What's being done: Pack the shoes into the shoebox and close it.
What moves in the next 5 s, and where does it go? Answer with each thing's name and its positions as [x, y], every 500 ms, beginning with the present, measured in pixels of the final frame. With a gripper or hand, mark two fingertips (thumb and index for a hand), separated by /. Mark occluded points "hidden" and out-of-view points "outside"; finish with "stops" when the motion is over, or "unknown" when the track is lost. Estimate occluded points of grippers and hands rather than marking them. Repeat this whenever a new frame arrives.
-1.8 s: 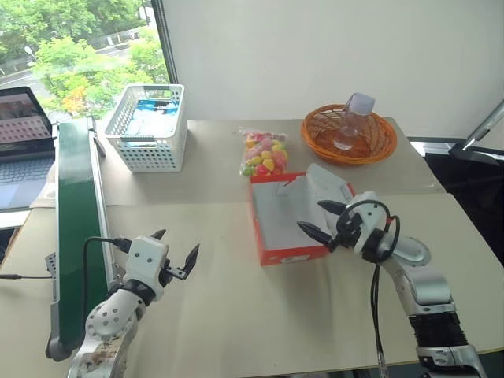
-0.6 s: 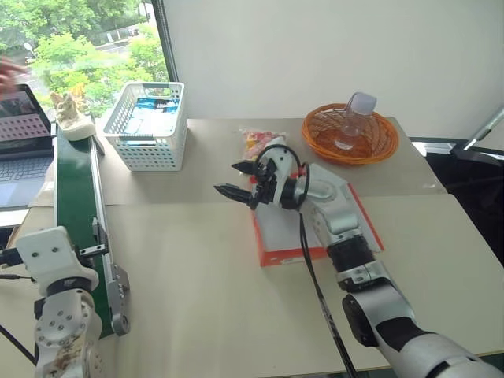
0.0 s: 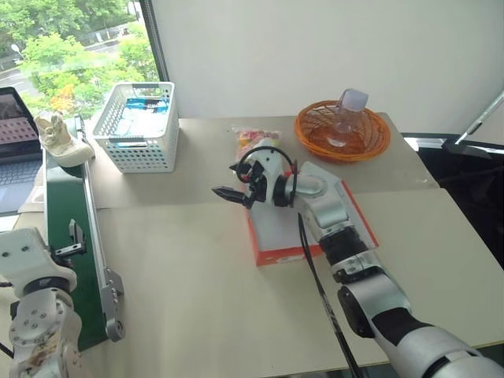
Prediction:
cream lace-up shoe: [64, 143] [67, 168] [68, 196] [84, 214] [72, 193] [161, 147] [224, 138] [235, 139] [247, 143] [254, 148] [262, 139]
left gripper: [28, 232]/[72, 219] [38, 197]/[80, 187] [49, 182]/[72, 178] [71, 200]/[81, 198] [64, 191]/[74, 189] [154, 149]/[162, 148] [217, 140]/[225, 139] [228, 140]/[235, 139] [241, 143]/[248, 143] [247, 147]/[256, 146] [237, 156]/[253, 161]
right gripper: [212, 189]/[229, 168] [210, 187]/[228, 165] [217, 184]/[235, 162] [220, 182]/[240, 160] [219, 183]/[240, 161] [226, 151]/[248, 144] [250, 134]/[257, 132] [257, 127]/[261, 132] [255, 124]/[262, 133] [254, 128]/[261, 135] [268, 116]/[271, 123]

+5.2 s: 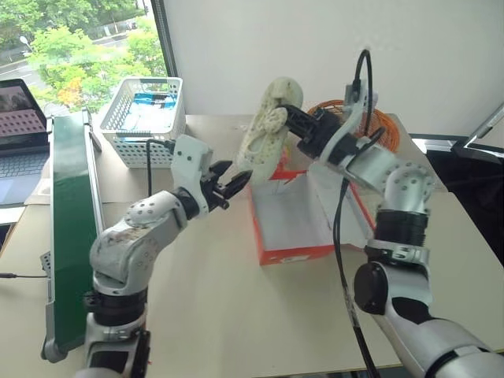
cream lace-up shoe: [269, 132] [301, 185] [302, 205] [300, 213] [297, 220] stops
cream lace-up shoe: hidden hidden hidden hidden [46, 122] [67, 135] [68, 161] [72, 180] [76, 199] [88, 209] [93, 213]
red shoebox with hinged lid: [302, 216] [302, 216] [306, 217] [311, 219] [316, 222] stops
left gripper: [232, 161]/[252, 171] [242, 196]/[253, 216] [242, 212]/[251, 233] [240, 214]/[249, 235] [237, 216]/[247, 237] [172, 208]/[193, 221] [85, 205]/[129, 209] [71, 212]/[110, 213] [57, 219]/[91, 218] [77, 209]/[92, 206] [82, 220]/[91, 217]
right gripper: [276, 106]/[279, 113] [291, 165]/[295, 164] [285, 180]/[293, 174] [276, 177]/[290, 167] [267, 174]/[287, 160] [239, 173]/[254, 149] [207, 204]/[212, 175] [209, 207]/[214, 177] stops
human hand: outside outside outside outside [28, 97]/[43, 91] [42, 89]/[50, 76] outside outside outside outside outside

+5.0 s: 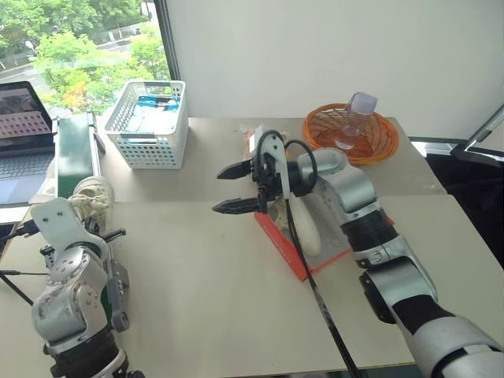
cream lace-up shoe: [297, 222] [297, 222] [296, 221] [295, 221] [296, 221] [296, 221] [297, 221] [297, 221] [298, 222] [302, 224] [307, 229]
cream lace-up shoe: [93, 213] [93, 212] [133, 161] [226, 142] [249, 139] [265, 136] [282, 136] [287, 157] [295, 191] [295, 214] [300, 224]
left gripper: [82, 220]/[91, 217] [80, 217]/[89, 213] [119, 169]/[127, 166] [207, 146]/[214, 145] [228, 143]/[235, 143] [222, 162]/[234, 168] [213, 187]/[232, 201] [223, 210]/[243, 232] [224, 212]/[245, 234] [227, 212]/[248, 235] [228, 212]/[249, 235]
right gripper: [212, 209]/[217, 177] [212, 206]/[217, 176] [209, 191]/[219, 165] [255, 86]/[261, 113] [253, 98]/[259, 120] [268, 106]/[273, 117] [284, 106]/[289, 113] [286, 129]/[291, 132] [292, 166]/[297, 166] [294, 194]/[298, 191] [290, 213]/[296, 210]

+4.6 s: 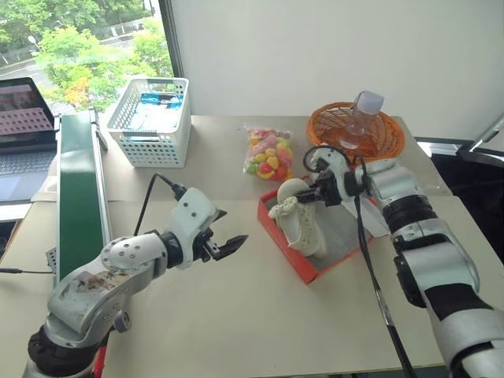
cream lace-up shoe: [304, 225] [308, 230] [312, 235] [320, 235] [327, 235] stops
cream lace-up shoe: [298, 217] [301, 226] [304, 236] [315, 234] [321, 231] [320, 231] [318, 231] [317, 230] [318, 231] [316, 229] [314, 227]
red shoebox with hinged lid: [321, 224] [322, 230] [323, 235] [327, 233] [330, 232] [330, 229] stops
right gripper: [295, 197]/[299, 194] [289, 217]/[295, 214] [284, 238]/[291, 234] [294, 239]/[302, 235] [299, 235]/[307, 229] [295, 229]/[304, 213] [293, 227]/[301, 201] [303, 204]/[313, 184] [326, 195]/[330, 189] [314, 216]/[319, 211] [302, 224]/[306, 220]

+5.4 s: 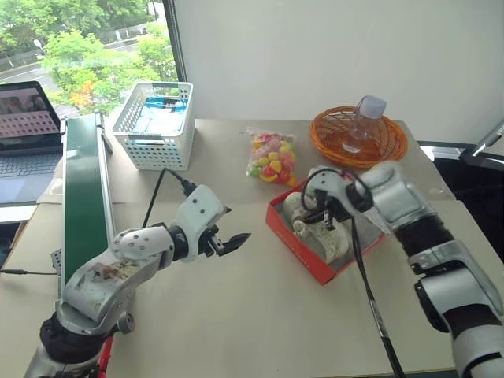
cream lace-up shoe: [327, 232] [335, 232] [328, 228] [327, 227] [326, 227] [313, 229] [314, 234] [321, 234] [324, 227] hidden hidden
cream lace-up shoe: [315, 227] [322, 227] [316, 226] [314, 226] [312, 226] [296, 227] [296, 231] [305, 231] [308, 224] hidden hidden
red shoebox with hinged lid: [331, 225] [336, 226] [331, 224] [329, 223] [328, 223] [317, 226] [319, 232] [331, 231] [329, 214] [324, 222] [319, 229]
left gripper: [232, 209]/[251, 233] [250, 203]/[263, 230] [270, 206]/[276, 236] [263, 197]/[272, 227] [257, 188]/[268, 218] [255, 191]/[267, 220] [258, 189]/[269, 219] [258, 189]/[269, 219] [261, 189]/[272, 219] [249, 197]/[262, 225] [237, 204]/[252, 230]
right gripper: [301, 220]/[305, 216] [364, 228]/[370, 221] [388, 287]/[394, 283] [375, 260]/[380, 256] [363, 239]/[368, 235] [343, 257]/[348, 252] [346, 261]/[351, 257] [366, 246]/[372, 243] [395, 172]/[401, 169] [341, 189]/[346, 186] [286, 207]/[291, 202]

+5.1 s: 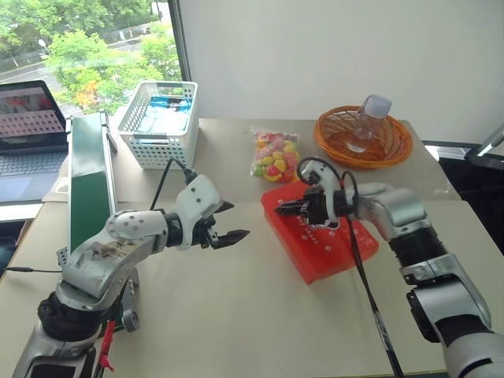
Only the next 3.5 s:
left gripper: [235, 206]/[250, 232] [226, 205]/[243, 229] [230, 207]/[247, 232] [226, 202]/[245, 226] [218, 205]/[237, 228] [200, 211]/[223, 230] [189, 214]/[215, 226] [186, 233]/[212, 240]
right gripper: [275, 210]/[280, 206] [268, 221]/[272, 217] [274, 219]/[278, 215] [295, 208]/[300, 201] [314, 213]/[321, 189] [338, 224]/[355, 201] [360, 227]/[382, 220] [363, 244]/[385, 240]

